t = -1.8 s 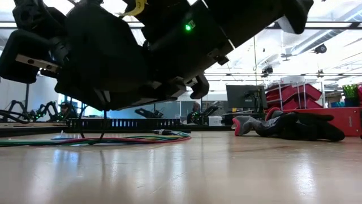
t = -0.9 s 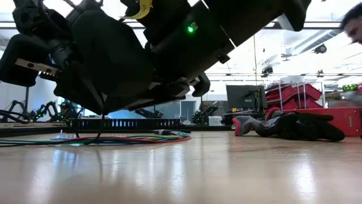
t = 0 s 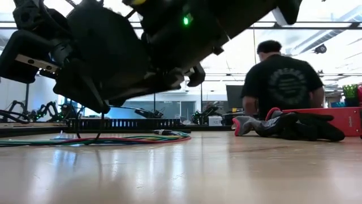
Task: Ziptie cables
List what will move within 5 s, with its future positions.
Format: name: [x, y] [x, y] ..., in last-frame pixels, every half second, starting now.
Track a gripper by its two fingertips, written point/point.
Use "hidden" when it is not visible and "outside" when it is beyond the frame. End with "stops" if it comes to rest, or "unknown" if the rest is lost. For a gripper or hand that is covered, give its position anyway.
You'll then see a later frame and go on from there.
black zip tie: [103, 117] [103, 117] [102, 117] [100, 118] [98, 118] [109, 111] [113, 121] [115, 133] [116, 134] [119, 135] [127, 139]
left gripper: [102, 113]/[108, 112] [102, 113]/[108, 112] [101, 114]/[107, 113] [97, 114]/[103, 114] [86, 118]/[93, 117] [72, 133]/[79, 132] [75, 131]/[81, 131] [75, 131]/[82, 131] [74, 131]/[81, 131] [75, 131]/[82, 131] [71, 133]/[78, 133]
right gripper: [111, 104]/[117, 105] [112, 107]/[117, 108] [108, 110]/[114, 111] [107, 110]/[113, 112] [119, 102]/[124, 105] [148, 77]/[155, 82] [119, 98]/[125, 102] [93, 125]/[99, 127] [84, 126]/[90, 127] stops

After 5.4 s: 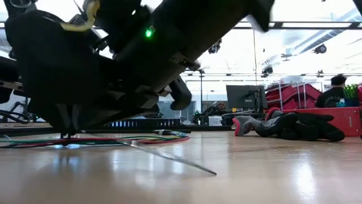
black zip tie: [131, 144] [138, 142] [144, 140] [141, 135] [124, 127] [152, 145] [155, 151] [157, 150] [158, 146] [159, 144] [159, 151]
right gripper: [80, 127]/[87, 129] [79, 131]/[85, 132] [77, 132]/[83, 134] [79, 129]/[86, 131] [85, 122]/[92, 125] [80, 124]/[95, 126] [75, 133]/[86, 135] [76, 135]/[83, 136] [79, 132]/[86, 133] [81, 127]/[91, 129] [82, 120]/[98, 123]

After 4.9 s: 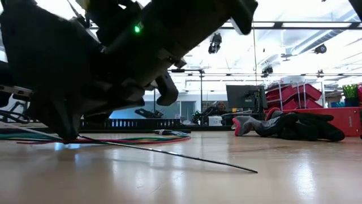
black zip tie: [158, 151] [160, 150] [162, 150] [165, 151] [165, 151] [165, 151] [165, 151] [175, 151] [168, 153] [114, 154] [40, 154]
left gripper: [66, 141]/[74, 140] [66, 141]/[74, 140] [67, 141]/[74, 141] [64, 142]/[83, 141] [61, 141]/[71, 141] [62, 140]/[81, 139] [65, 142]/[82, 141] [67, 143]/[76, 142] [66, 140]/[74, 139] [80, 114]/[88, 112] [98, 58]/[107, 54]
right gripper: [83, 117]/[101, 120] [76, 133]/[87, 134] [75, 140]/[83, 141] [78, 145]/[85, 146] [78, 145]/[85, 146] [78, 145]/[85, 146] [78, 145]/[85, 146] [85, 146]/[93, 146] [81, 146]/[93, 146] [94, 116]/[114, 116] [189, 70]/[210, 70]

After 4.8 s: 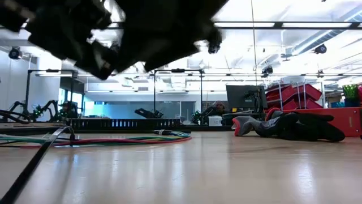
multicolored cable bundle: [94, 141] [94, 141] [94, 141] [89, 141] [81, 142] [78, 142] stops
black zip tie: [40, 154] [40, 154] [27, 152] hidden hidden hidden hidden hidden hidden hidden hidden
black zip tie: hidden hidden hidden hidden hidden hidden hidden [267, 56] [271, 61] [277, 74] [280, 83]
left gripper: [102, 79]/[109, 75] [90, 26]/[104, 24] [76, 118]/[90, 118] [83, 115]/[92, 112] [105, 48]/[105, 41] [142, 28]/[137, 25] [190, 40]/[181, 45] [228, 44]/[218, 58] [234, 34]/[227, 51] [237, 41]/[230, 55] [235, 48]/[230, 57]
right gripper: [118, 72]/[147, 71] [296, 66]/[304, 69] outside outside outside outside outside [185, 20]/[190, 23] stops

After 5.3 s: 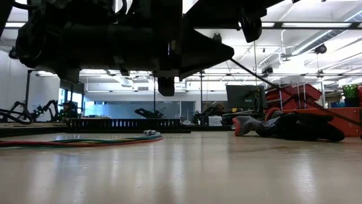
black zip tie: [280, 89] [253, 84] [226, 80] [208, 75] [197, 70] [194, 70] [172, 57] [135, 65] [116, 63] [113, 63] [113, 69]
left gripper: [234, 51]/[232, 55] [201, 35]/[200, 40] [169, 19]/[167, 25] [160, 17]/[158, 23] [167, 25]/[165, 31] [154, 19]/[155, 26] [109, 10]/[118, 23] [98, 13]/[105, 28] [105, 22]/[109, 35] [108, 28]/[109, 36] [109, 40]/[109, 44]
right gripper: [184, 20]/[188, 24] [197, 17]/[200, 26] [210, 13]/[212, 29] [202, 30]/[205, 44] [180, 61]/[184, 69] [170, 55]/[173, 61] [139, 26]/[141, 31] [112, 34]/[114, 38] [101, 44]/[102, 48] [101, 49]/[102, 53] [117, 66]/[118, 71]

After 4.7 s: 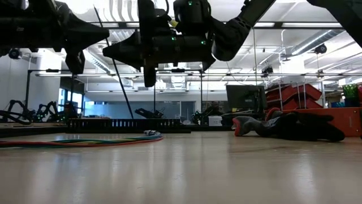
multicolored cable bundle: [78, 142] [78, 142] [78, 142] [78, 142] [84, 143] [92, 143] [96, 143] [100, 143] [96, 127] [91, 124] [95, 138]
black zip tie: [114, 63] [112, 73] [109, 83] [108, 83] [109, 82] [110, 81] [110, 82] [110, 82] [115, 87] [125, 99] [142, 114]
left gripper: [109, 31]/[109, 35] [109, 46]/[109, 49] [109, 64]/[108, 67] [110, 64]/[109, 67] [111, 61]/[110, 65] [113, 61]/[112, 64] [113, 62]/[112, 66] [113, 64]/[112, 67] [118, 67]/[116, 71] [128, 83]/[126, 87] [150, 115]/[148, 120]
right gripper: [102, 50]/[103, 54] [126, 77]/[128, 81] [143, 107]/[150, 111] [158, 127]/[165, 130] [171, 136]/[176, 138] [178, 137]/[184, 138] [182, 137]/[188, 138] [186, 137]/[193, 138] [174, 106]/[181, 107] [160, 97]/[167, 98] [179, 125]/[185, 126]

